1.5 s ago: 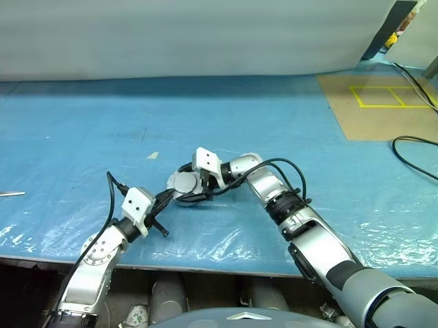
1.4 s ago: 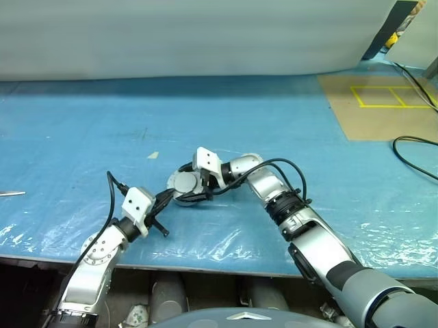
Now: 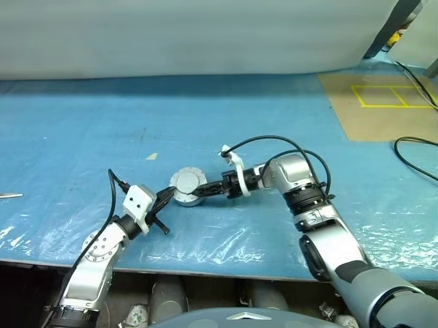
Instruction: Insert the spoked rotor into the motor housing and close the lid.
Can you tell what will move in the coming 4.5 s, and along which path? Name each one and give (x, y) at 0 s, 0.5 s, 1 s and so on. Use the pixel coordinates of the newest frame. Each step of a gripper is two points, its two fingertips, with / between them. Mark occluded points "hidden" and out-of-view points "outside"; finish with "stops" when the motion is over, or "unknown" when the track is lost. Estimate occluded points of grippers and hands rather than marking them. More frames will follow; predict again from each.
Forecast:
round gray motor housing with lid: (188, 186) (184, 183) (182, 177) (180, 162) (180, 142) (176, 144) (170, 148) (162, 151) (123, 156) (113, 156)
left gripper: (175, 187)/(174, 191) (170, 185)/(169, 188) (164, 177)/(164, 181) (149, 160)/(149, 165) (142, 143)/(142, 149) (150, 142)/(149, 151) (160, 140)/(158, 151) (163, 138)/(161, 152) (120, 144)/(121, 157) (111, 140)/(115, 154)
right gripper: (191, 193)/(192, 195) (189, 188)/(191, 192) (187, 182)/(189, 188) (185, 169)/(188, 175) (183, 151)/(187, 156) (180, 153)/(184, 160) (176, 156)/(181, 164) (173, 153)/(178, 163) (175, 145)/(179, 156) (174, 142)/(178, 153)

